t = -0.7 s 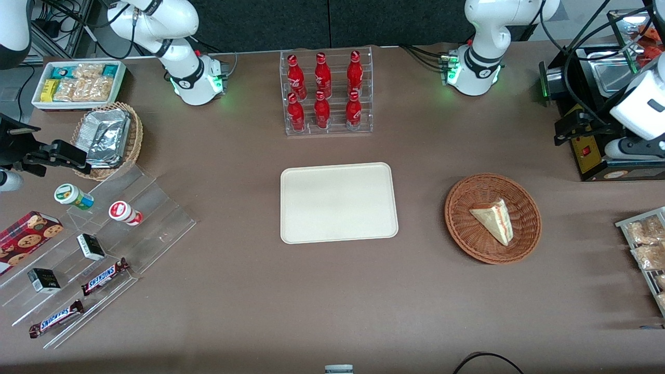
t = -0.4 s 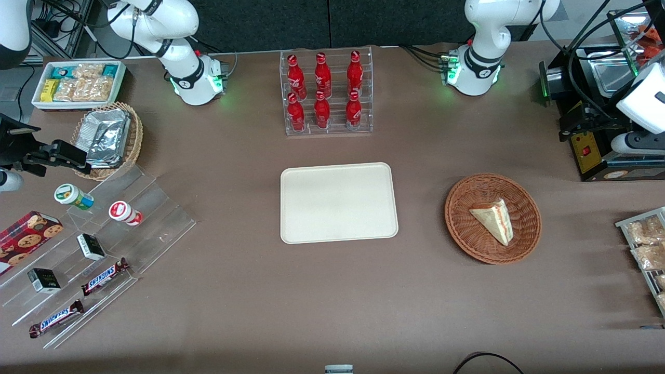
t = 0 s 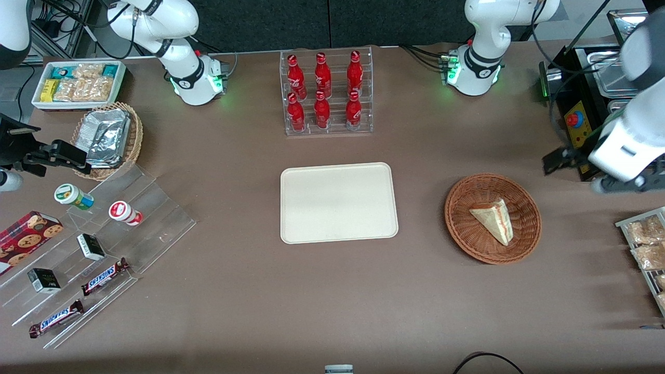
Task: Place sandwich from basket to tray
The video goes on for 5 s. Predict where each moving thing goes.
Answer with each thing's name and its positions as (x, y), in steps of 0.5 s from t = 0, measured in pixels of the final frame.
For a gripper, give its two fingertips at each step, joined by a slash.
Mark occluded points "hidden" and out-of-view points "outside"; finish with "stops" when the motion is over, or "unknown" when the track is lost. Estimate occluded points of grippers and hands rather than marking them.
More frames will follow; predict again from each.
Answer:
wrapped triangular sandwich: (496, 220) (496, 220) (496, 220) (496, 220) (496, 220) (499, 220) (505, 218) (492, 217) (429, 214) (366, 212) (339, 212)
gripper: (547, 170)/(588, 167) (517, 202)/(547, 190) (499, 207)/(522, 193) (488, 214)/(508, 200) (482, 217)/(502, 202) (484, 219)/(503, 205) (489, 220)/(497, 214) (507, 201)/(513, 198) (437, 183)/(444, 182) (361, 198)/(367, 197) (334, 199)/(340, 199)

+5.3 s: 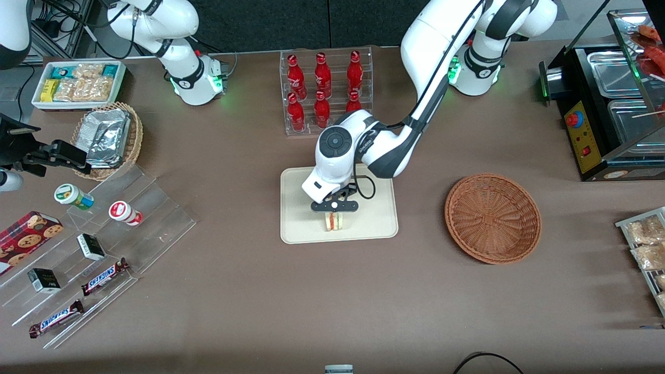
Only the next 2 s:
gripper: (331, 199)/(336, 199) (331, 199)/(342, 199) (332, 192)/(361, 190) (404, 185)/(440, 175) (506, 164)/(548, 158)

